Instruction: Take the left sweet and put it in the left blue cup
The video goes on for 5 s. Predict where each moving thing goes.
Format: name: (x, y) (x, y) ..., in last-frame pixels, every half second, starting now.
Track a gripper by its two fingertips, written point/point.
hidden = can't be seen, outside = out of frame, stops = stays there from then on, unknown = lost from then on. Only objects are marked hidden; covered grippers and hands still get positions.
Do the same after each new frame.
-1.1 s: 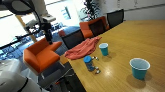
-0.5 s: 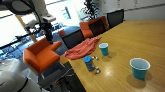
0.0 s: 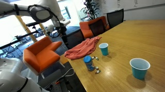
small wrapped sweet: (93, 58) (93, 58) (93, 58) (93, 58) (93, 58) (93, 58) (93, 58) (93, 58) (93, 58) (93, 55) (95, 46)
gripper: (68, 45)/(67, 40) (82, 47)/(80, 43) (84, 47)/(82, 44) (89, 49)/(86, 45) (92, 53)/(88, 50) (95, 56)/(90, 54) (96, 58)/(91, 55) (96, 59)/(91, 56) (95, 59)/(93, 57) (95, 57)/(93, 57) (95, 45)/(93, 44)

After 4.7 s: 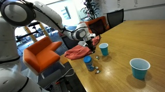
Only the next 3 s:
small wrapped sweet: (93, 52) (97, 41) (102, 41) (103, 43) (103, 44) hidden hidden
gripper: (94, 52)/(93, 52) (98, 40)/(97, 40) (103, 41)/(102, 40) (105, 43)/(104, 42) (104, 44)/(103, 42) (100, 41)/(97, 38) (93, 43)/(91, 39)

